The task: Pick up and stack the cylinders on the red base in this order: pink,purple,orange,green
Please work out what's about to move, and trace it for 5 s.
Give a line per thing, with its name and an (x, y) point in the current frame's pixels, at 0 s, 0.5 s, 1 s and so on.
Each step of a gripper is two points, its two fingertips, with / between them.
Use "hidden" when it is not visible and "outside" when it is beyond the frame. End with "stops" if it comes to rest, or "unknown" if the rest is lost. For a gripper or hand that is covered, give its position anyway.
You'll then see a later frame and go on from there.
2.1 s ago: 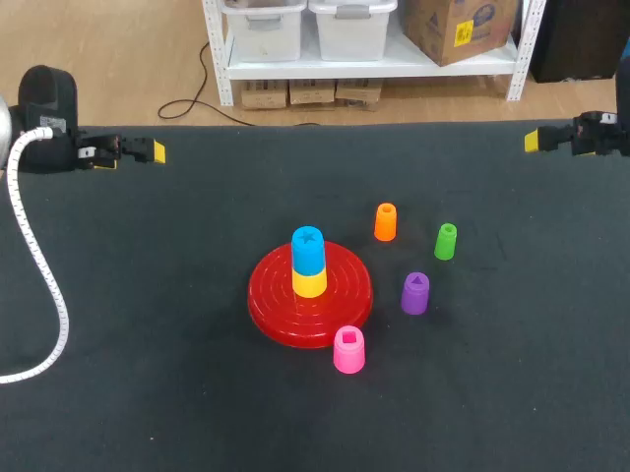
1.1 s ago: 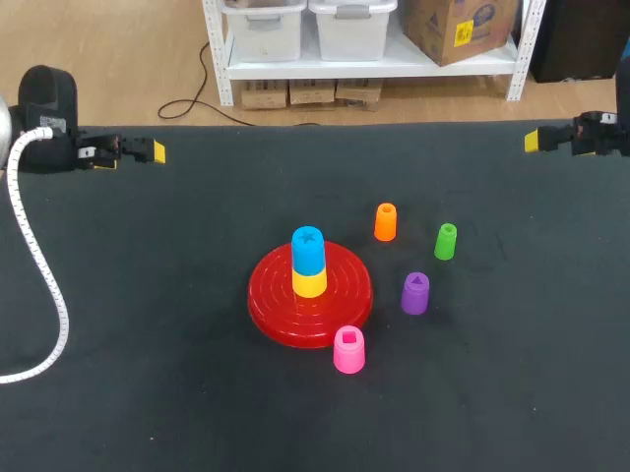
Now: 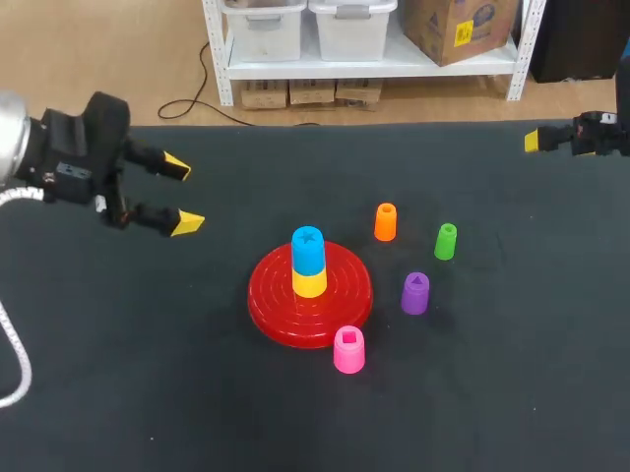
robot's left gripper: (186, 175)/(198, 221) (192, 182)/(189, 227) (187, 191)/(191, 235) stops
robot's right gripper: (529, 146)/(573, 149) (529, 146)/(573, 149) (529, 146)/(573, 149) (529, 146)/(573, 149) (525, 146)/(569, 148) (416, 205)/(454, 183) (376, 306)/(400, 256) (355, 357)/(364, 298) (352, 359)/(358, 302) (351, 364)/(358, 310) (346, 352)/(350, 321)

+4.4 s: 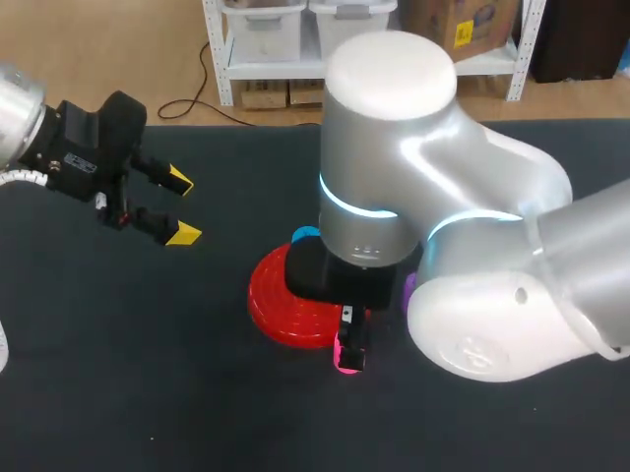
pink cylinder: (348, 350) (348, 350) (348, 349) (342, 333) (349, 334) (325, 277) (313, 205) (302, 214) (301, 219) stops
robot's right gripper: (351, 364)/(357, 308) (347, 353)/(351, 321) (346, 348)/(349, 325) (345, 332)/(349, 309) (348, 334)/(352, 310) (325, 284)/(328, 259) (312, 204)/(316, 179) (290, 219)/(295, 196) (297, 218)/(302, 197) (302, 219)/(307, 197) (301, 226)/(307, 206)

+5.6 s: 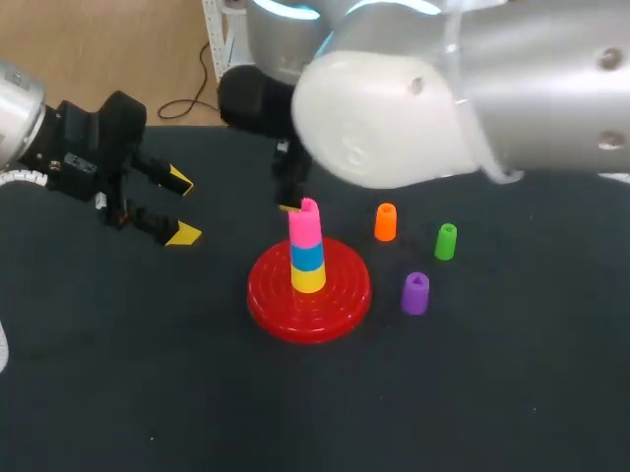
purple cylinder: (415, 293) (415, 293) (415, 293) (415, 293) (415, 293) (415, 293) (412, 286) (389, 224) (335, 180) (299, 180) (296, 189)
robot's right gripper: (291, 207)/(302, 166) (367, 247)/(389, 193) (396, 287)/(422, 235) (392, 301)/(421, 254) (404, 305)/(429, 269) (413, 288)/(428, 268) (409, 287)/(419, 272) (394, 220)/(404, 203) (334, 161)/(342, 143) (288, 176)/(294, 158) (298, 188)/(304, 170)

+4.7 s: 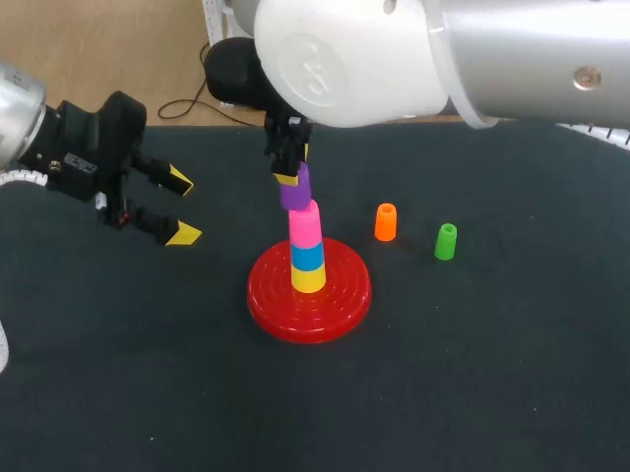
purple cylinder: (294, 186) (296, 191) (298, 196) (300, 202) (302, 199) stops
robot's right gripper: (290, 179)/(297, 161) (297, 193)/(303, 175) (301, 189)/(307, 171) (297, 200)/(303, 182) (316, 154)/(338, 107) (381, 209)/(415, 165) (383, 232)/(414, 193) (373, 223)/(405, 184) (371, 234)/(404, 196) (371, 232)/(404, 197) (382, 220)/(402, 200)

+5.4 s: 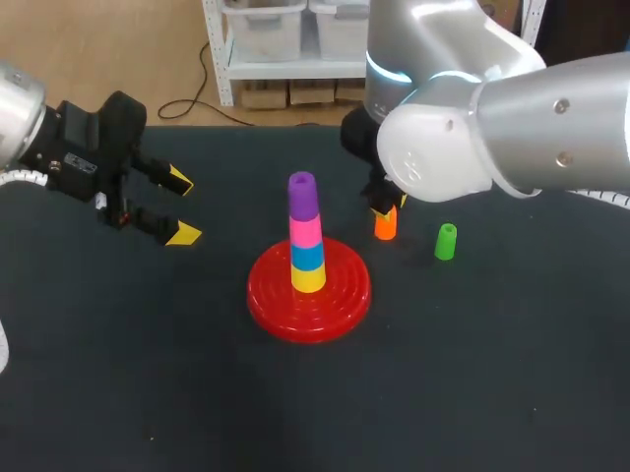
orange cylinder: (386, 221) (369, 174) (341, 145) (310, 152) (301, 163) (297, 163) (299, 165) stops
robot's right gripper: (386, 216)/(395, 206) (385, 176)/(394, 165) (339, 126)/(347, 113) (311, 149)/(317, 134) (300, 156)/(305, 141) (299, 155)/(304, 139) (301, 155)/(306, 140) (303, 154)/(308, 140) (305, 149)/(310, 135) (304, 159)/(309, 144) (303, 166)/(308, 151)

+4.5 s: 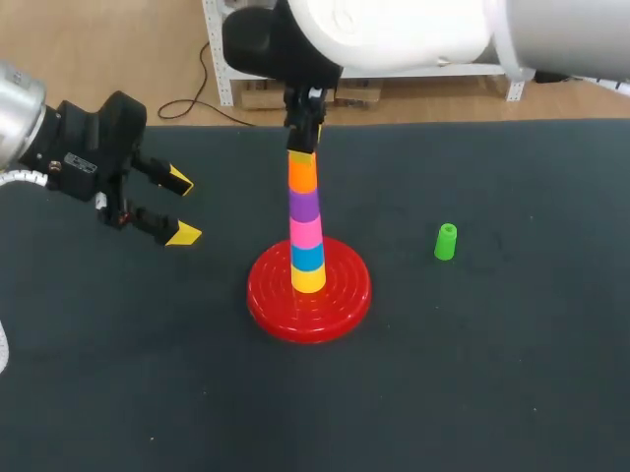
green cylinder: (446, 242) (446, 242) (446, 242) (446, 242) (446, 242) (446, 242) (441, 231) (429, 204) (412, 178) (375, 158) (338, 138)
robot's right gripper: (304, 159)/(309, 144) (303, 166)/(308, 151) (320, 130)/(336, 98) (412, 165)/(451, 129) (427, 221)/(464, 189) (436, 235)/(460, 215) (440, 235)/(456, 221) (440, 227)/(449, 219) (411, 160)/(419, 150) (359, 105)/(365, 93) (315, 106)/(318, 91)

